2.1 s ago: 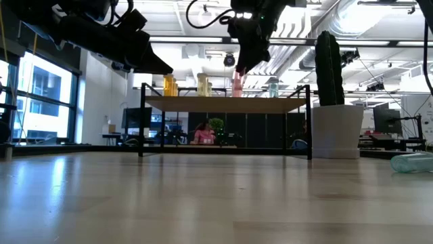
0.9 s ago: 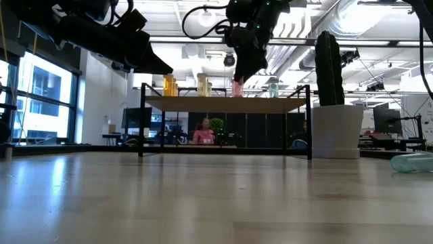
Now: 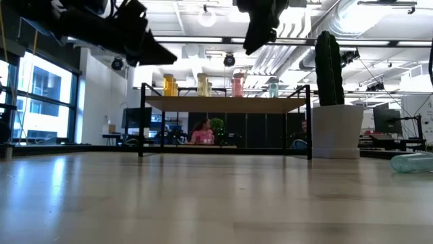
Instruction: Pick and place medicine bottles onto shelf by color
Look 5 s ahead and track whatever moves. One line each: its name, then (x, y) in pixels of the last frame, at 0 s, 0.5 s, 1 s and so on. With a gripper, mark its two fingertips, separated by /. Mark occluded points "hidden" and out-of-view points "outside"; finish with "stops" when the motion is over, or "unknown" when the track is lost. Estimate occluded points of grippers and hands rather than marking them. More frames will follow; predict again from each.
robot's left gripper: (172, 61)/(176, 59) (184, 31)/(186, 25) (229, 10)/(233, 2) (284, 21)/(293, 11) (324, 53)/(342, 43) (339, 79)/(360, 72) (294, 68)/(306, 69) (272, 60)/(279, 58) (232, 89)/(235, 90) (208, 95)/(210, 92) (203, 91)/(205, 83)
robot's right gripper: (245, 49)/(247, 54) (266, 47)/(267, 53) (294, 36)/(298, 40) (303, 33)/(307, 38) (303, 33)/(307, 38) (303, 32)/(307, 38) (322, 39)/(324, 45) (369, 78)/(364, 82) (408, 104)/(391, 110) (418, 140)/(396, 140) (423, 165)/(401, 160)

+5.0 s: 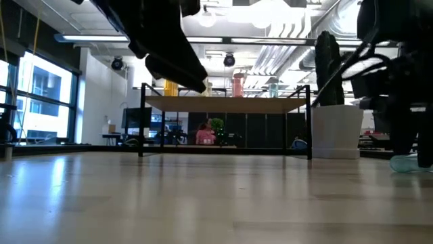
teal medicine bottle: (414, 163) (409, 162) (379, 134) (319, 73) (280, 28) (272, 11) (266, 4) (263, 4) (261, 5) stops
robot's left gripper: (203, 91)/(205, 83) (208, 86)/(208, 74) (204, 89)/(205, 62) (248, 19)/outside (254, 14)/outside (253, 23)/outside (254, 25)/outside (255, 21)/outside (257, 13)/outside (258, 9)/outside (258, 14)/outside
robot's right gripper: (423, 165)/(401, 160) (421, 171)/(407, 167) (384, 143)/(374, 141) (294, 52)/(286, 47) (279, 41)/(274, 34) (269, 18)/(264, 10) (259, 4)/outside (255, 9)/(251, 1) (255, 11)/(251, 2) (256, 11)/(251, 1) (258, 16)/outside

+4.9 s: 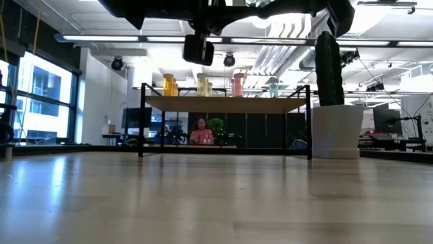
teal medicine bottle: (259, 3) (257, 13) (251, 36) (249, 38) (250, 30) (252, 13) (252, 13) (252, 13) (252, 15) (252, 16) (256, 15)
robot's left gripper: (258, 12)/outside (257, 24)/(259, 11) (250, 44)/(252, 35) (247, 47)/(250, 42) (249, 39)/(252, 34) (251, 20)/(254, 16) (251, 20)/(254, 16) (250, 21)/(253, 17) (249, 23)/(253, 19) (249, 24)/(253, 19) (248, 26)/(254, 19)
robot's right gripper: (257, 15)/outside (263, 16)/outside (259, 14)/(258, 2) outside outside outside outside/(249, 3) outside/(249, 5) (250, 3)/(247, 12) (251, 5)/(249, 12) (253, 10)/(251, 16)

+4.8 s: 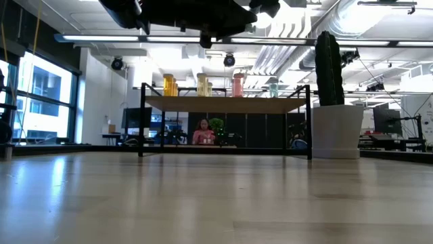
teal medicine bottle: (252, 18) (262, 11) (277, 46) (277, 76) (277, 85) (278, 87) stops
robot's left gripper: (249, 24)/(253, 19) (241, 27)/(248, 21) (217, 5)/outside (198, 19)/(202, 11) (193, 37)/(197, 29) (194, 36)/(198, 27) (194, 36)/(198, 27) (191, 28)/(194, 19) (170, 14)/(172, 4) (161, 32)/(161, 22) (138, 41)/(135, 30)
robot's right gripper: (251, 8)/(249, 14) (259, 1)/(258, 6) (275, 38)/(275, 41) (275, 69)/(276, 71) (272, 80)/(273, 82) (275, 82)/(276, 84) (276, 83)/(278, 86) (275, 77)/(277, 80) (273, 62)/(276, 66) (268, 45)/(269, 50) (263, 28)/(262, 34)

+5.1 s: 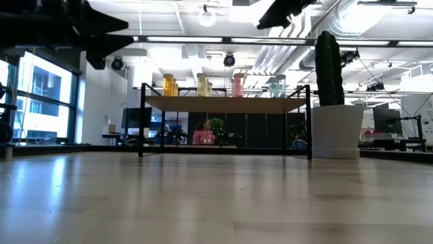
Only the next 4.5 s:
robot's left gripper: (134, 39)/(130, 27) (123, 37)/(116, 24) (118, 37)/(110, 24) (118, 33)/(109, 21) stops
robot's right gripper: (259, 23)/(258, 29) (276, 1)/(274, 8) (300, 18)/(298, 27) (330, 16)/(326, 25) (327, 38)/(323, 46) (327, 52)/(322, 61) (333, 47)/(325, 55) (333, 65)/(328, 71) (336, 74)/(331, 80) (338, 72)/(333, 77)

